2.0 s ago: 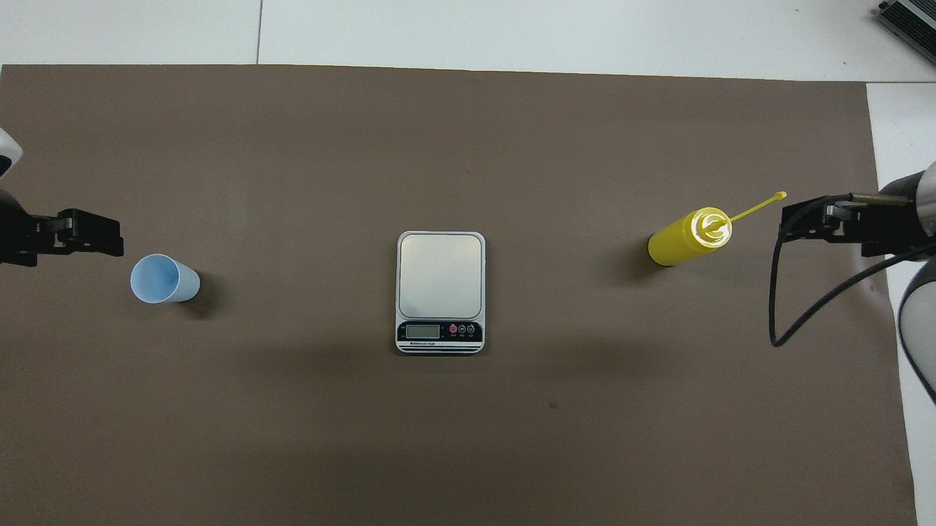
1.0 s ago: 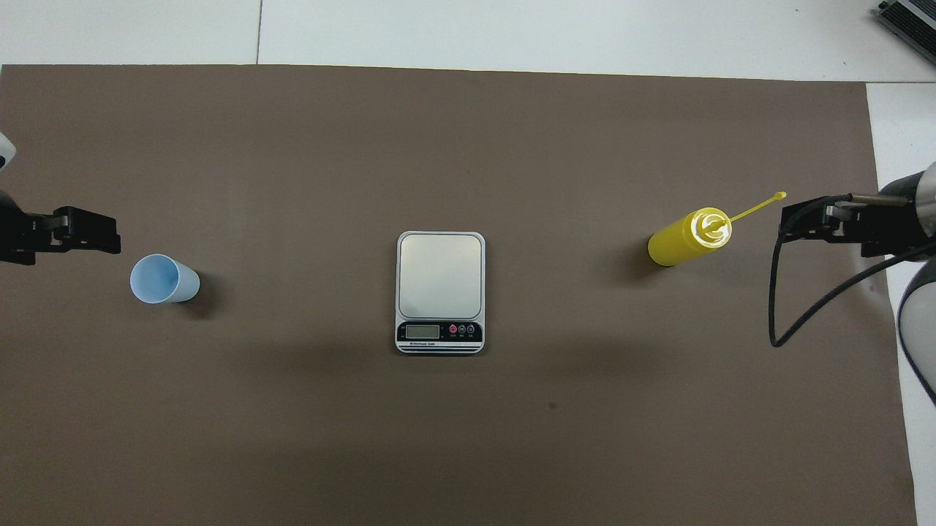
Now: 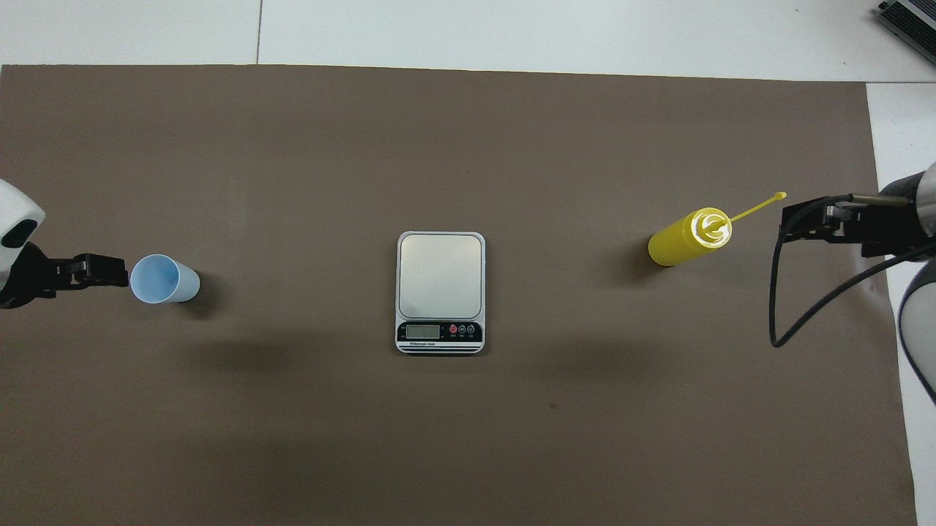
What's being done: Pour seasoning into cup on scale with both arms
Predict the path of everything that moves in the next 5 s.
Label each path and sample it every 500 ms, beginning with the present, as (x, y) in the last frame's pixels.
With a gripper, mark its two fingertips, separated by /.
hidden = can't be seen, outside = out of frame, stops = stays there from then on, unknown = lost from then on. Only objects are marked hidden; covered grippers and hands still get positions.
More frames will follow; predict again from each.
light blue cup: (164, 279) (164, 279) (164, 279) (164, 279) (164, 279) (164, 279) (164, 279) (165, 281) (170, 287) (181, 287) (215, 272)
robot's left gripper: (119, 277)/(50, 289) (121, 293)/(58, 302) (128, 288)/(68, 298) (134, 283)/(76, 293) (146, 290)/(90, 300) (152, 290)/(100, 300) (171, 289)/(129, 299) (166, 291)/(139, 297) (156, 293)/(151, 294) (161, 288)/(157, 289) (199, 272)/(195, 273)

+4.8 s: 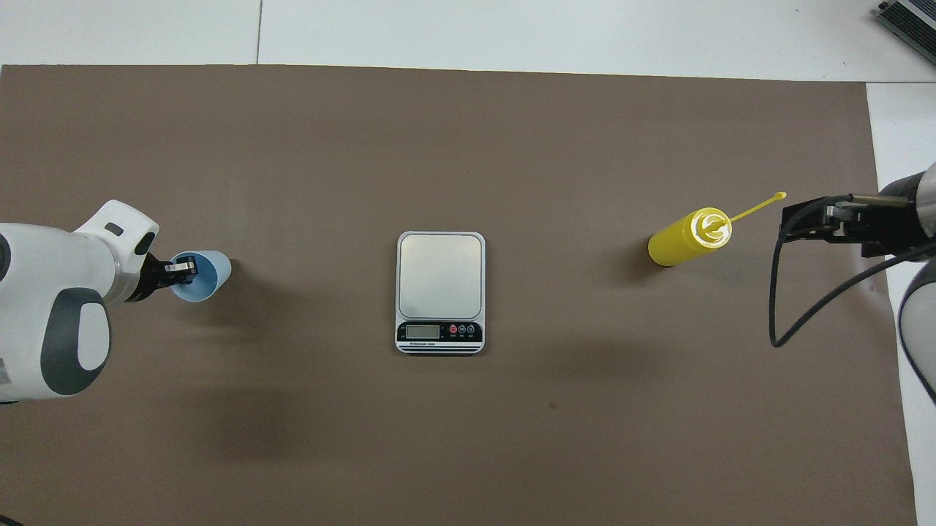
light blue cup: (200, 275) (243, 267) (284, 255) (328, 240) (371, 239) (402, 242) (419, 242) (432, 252) stops
robot's left gripper: (184, 275)/(181, 276) (228, 270)/(225, 271) (269, 262)/(266, 263) (315, 248)/(312, 250) (364, 247)/(360, 249) (390, 258)/(387, 260) (404, 254)/(401, 256) (421, 264)/(418, 266) (421, 266)/(418, 268) (424, 261)/(404, 274) (423, 258)/(395, 275)

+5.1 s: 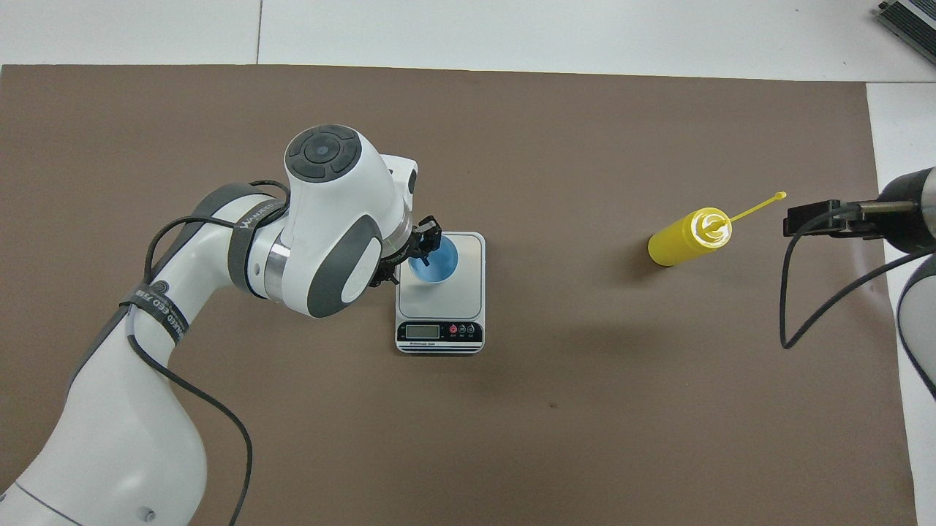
robot's left gripper: (422, 258)/(394, 275) (422, 249)/(393, 267) (383, 229)/(354, 250) (324, 206)/(294, 229) (270, 198)/(235, 218) (200, 201)/(161, 218) (135, 211)/(91, 222) (109, 225)/(58, 232) (117, 245)/(65, 252) (124, 256)/(60, 263) (127, 248)/(50, 257)
robot's right gripper: (866, 228)/(790, 226) (851, 229)/(787, 238) (835, 233)/(783, 250) (821, 235)/(780, 261) (798, 232)/(766, 264) (774, 228)/(746, 263) (743, 223)/(718, 262) (711, 218)/(687, 258) (704, 218)/(680, 257) (691, 215)/(668, 253) (692, 213)/(668, 251)

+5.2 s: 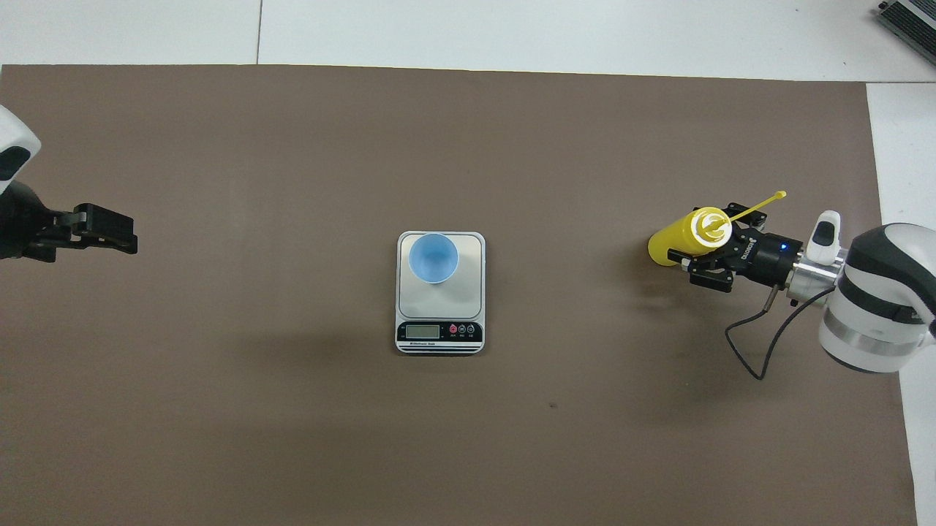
yellow squeeze bottle: (689, 237) (688, 235) (687, 232) (685, 226) (678, 214) (673, 204) (650, 194) (609, 200) (575, 211) (557, 221) (546, 225)
robot's right gripper: (692, 212)/(669, 250) (689, 212)/(667, 249) (677, 215)/(663, 240) (675, 212)/(662, 233) (668, 200)/(655, 220) (662, 193)/(649, 215) (644, 183)/(629, 205) (603, 189)/(587, 214) (580, 195)/(567, 223) (568, 199)/(560, 227) (545, 203)/(539, 232)

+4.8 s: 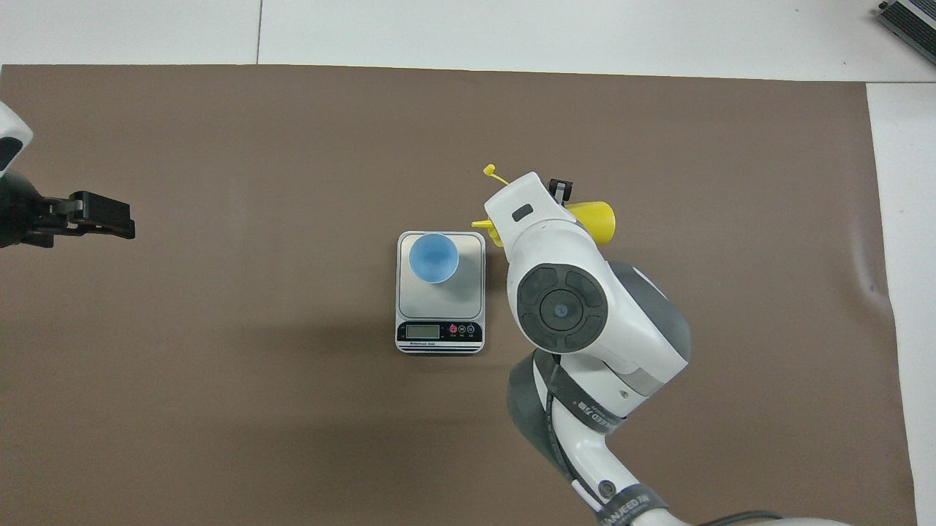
yellow squeeze bottle: (550, 225) (539, 225) (523, 234) (516, 235) (521, 235) (520, 242) (518, 246) (518, 245) (513, 239) (528, 217) (556, 199)
robot's right gripper: (551, 203)/(544, 232) (536, 204)/(531, 232) (519, 215)/(518, 240) (515, 210)/(517, 233) (521, 208)/(524, 229) (519, 217)/(522, 238) (517, 223)/(522, 243) (517, 222)/(521, 241) (513, 214)/(517, 234) (531, 190)/(528, 214) (559, 178)/(544, 203)

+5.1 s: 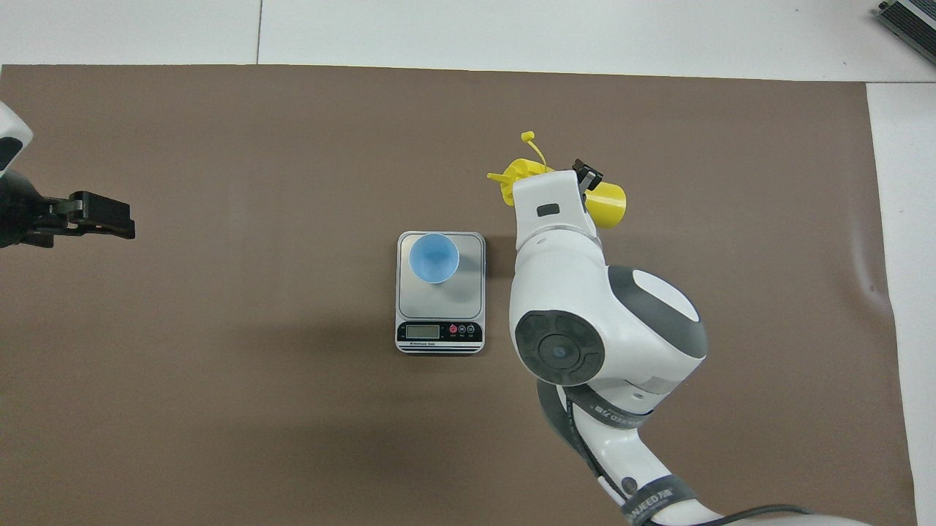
yellow squeeze bottle: (565, 194) (590, 184) (615, 175) (636, 173) (646, 181) (655, 192) (666, 204) (680, 211) (677, 217) stops
robot's right gripper: (570, 171)/(552, 195) (595, 162)/(573, 184) (622, 154)/(597, 176) (642, 151)/(619, 173) (648, 158)/(627, 181) (648, 175)/(629, 197) (657, 188)/(639, 208) (674, 194)/(657, 213) (667, 200)/(650, 219) (671, 203)/(652, 224) (684, 197)/(651, 235)

